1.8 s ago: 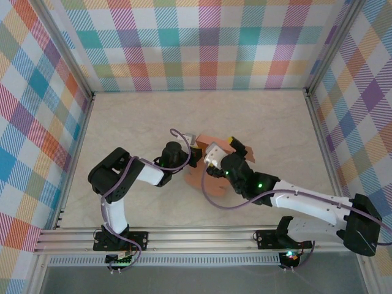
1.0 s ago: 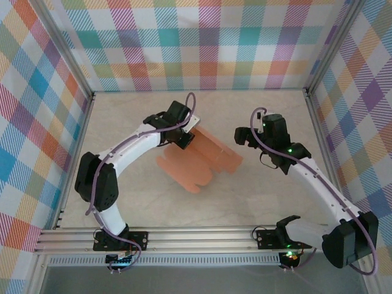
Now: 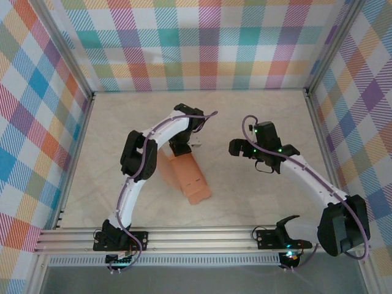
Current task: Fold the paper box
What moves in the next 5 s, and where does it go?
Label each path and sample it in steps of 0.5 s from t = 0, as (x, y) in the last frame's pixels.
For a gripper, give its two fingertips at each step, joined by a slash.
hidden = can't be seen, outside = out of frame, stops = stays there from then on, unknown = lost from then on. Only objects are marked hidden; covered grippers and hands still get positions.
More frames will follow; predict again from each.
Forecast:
orange paper box: (183, 175) (183, 175) (183, 175) (184, 175) (184, 173) (185, 171) (186, 169) stops
robot's left gripper: (174, 154)/(174, 154) (174, 154)/(175, 156) (175, 153)/(176, 156) (177, 153)/(178, 156) (177, 154)/(177, 154) (174, 151)/(174, 151) (174, 149)/(174, 149) (177, 146)/(179, 150) (179, 146)/(182, 151) (178, 125)/(189, 137) (130, 117)/(153, 114)
robot's right gripper: (233, 147)/(253, 149) (234, 146)/(254, 148) (234, 146)/(254, 148) (235, 148)/(255, 150) (235, 148)/(255, 151) (236, 147)/(256, 150) (237, 148)/(257, 151) (236, 148)/(256, 151) (236, 147)/(256, 150) (235, 147)/(254, 151) (217, 145)/(232, 136)

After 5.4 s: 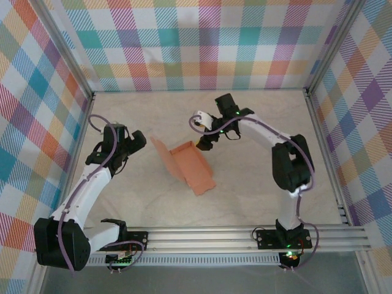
orange paper box: (186, 166) (186, 166) (180, 163) (176, 158) (189, 144) (212, 133) (211, 135) (211, 136) (212, 135) stops
robot's left gripper: (120, 149)/(139, 137) (120, 159)/(140, 148) (121, 161)/(141, 150) (121, 160)/(140, 150) (123, 161)/(142, 150) (149, 155)/(168, 150) (178, 144)/(190, 144) (186, 140)/(195, 140) (194, 141)/(201, 141) (198, 141)/(205, 137) (198, 137)/(203, 130)
robot's right gripper: (196, 145)/(199, 128) (186, 149)/(185, 138) (183, 148)/(183, 143) (186, 145)/(186, 145) (213, 137)/(214, 136) (233, 145)/(234, 145) (231, 149)/(232, 149) (230, 151)/(230, 151) (231, 150)/(231, 150) (229, 149)/(230, 149) (225, 152)/(226, 152)

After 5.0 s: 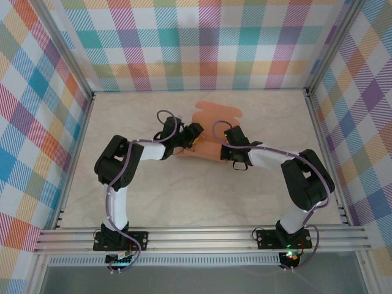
orange paper box: (211, 132) (209, 136) (209, 137) (210, 135) (210, 135) (208, 138) (206, 140) (206, 139) stops
robot's left gripper: (198, 137)/(203, 130) (197, 139)/(202, 131) (178, 144)/(187, 135) (180, 159)/(185, 151) (193, 156)/(196, 153) (199, 160)/(203, 158) (191, 157)/(200, 153) (185, 167)/(192, 161) (190, 163)/(193, 161) (191, 164)/(200, 160) (185, 146)/(202, 152)

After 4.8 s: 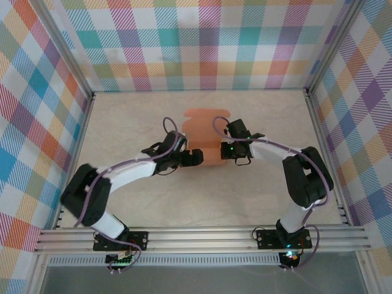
orange paper box: (206, 137) (207, 135) (209, 135) (210, 136) (209, 137) (208, 137) (208, 138) (209, 139) (213, 135) (213, 128) (212, 122)
robot's left gripper: (183, 159)/(200, 157) (187, 153)/(198, 165) (181, 151)/(192, 163) (189, 154)/(198, 165) (195, 153)/(201, 161) (198, 156)/(202, 160) (202, 159)/(203, 161) (198, 155)/(204, 164) (161, 137)/(179, 144) (154, 157)/(163, 148) (173, 142)/(178, 136)
robot's right gripper: (224, 153)/(225, 153) (224, 154)/(224, 154) (225, 154)/(226, 154) (225, 156)/(226, 156) (224, 156)/(224, 156) (224, 157)/(224, 157) (224, 157)/(225, 157) (224, 158)/(225, 158) (232, 155)/(232, 155) (231, 143)/(231, 143) (228, 142)/(228, 143)

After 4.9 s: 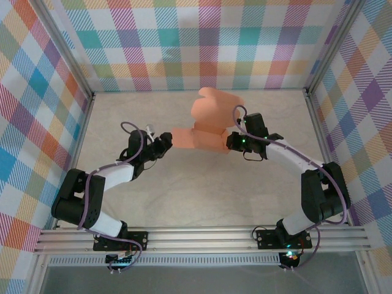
orange paper box: (212, 122) (213, 124) (214, 125) (213, 125) (212, 127) (211, 129) (211, 131) (210, 132) (209, 134) (207, 135) (205, 137)
robot's left gripper: (170, 145)/(176, 138) (182, 138)/(184, 134) (187, 142)/(190, 138) (191, 143)/(193, 139) (191, 143)/(194, 139) (193, 145)/(196, 141) (197, 147)/(199, 144) (198, 150)/(201, 147) (197, 154)/(201, 151) (198, 156)/(201, 154) (197, 159)/(199, 157)

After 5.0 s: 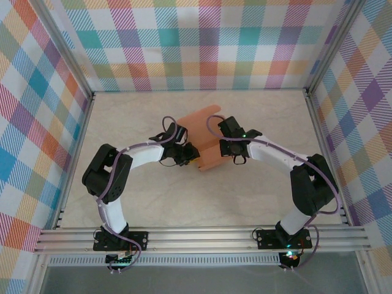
robot's left gripper: (196, 159)/(199, 158) (196, 160)/(197, 160) (195, 162)/(198, 161) (196, 163)/(196, 163) (193, 165)/(197, 163) (192, 166)/(195, 165) (183, 160)/(199, 153) (168, 153)/(188, 146) (167, 152)/(187, 145) (166, 153)/(187, 146) (164, 157)/(185, 150)
robot's right gripper: (228, 148)/(228, 147) (226, 149)/(227, 149) (225, 150)/(226, 149) (225, 149)/(225, 148) (223, 148)/(224, 148) (223, 148)/(223, 148) (221, 150)/(222, 150) (223, 152)/(224, 152) (220, 151)/(228, 151) (224, 151)/(225, 151) (225, 148)/(226, 148)

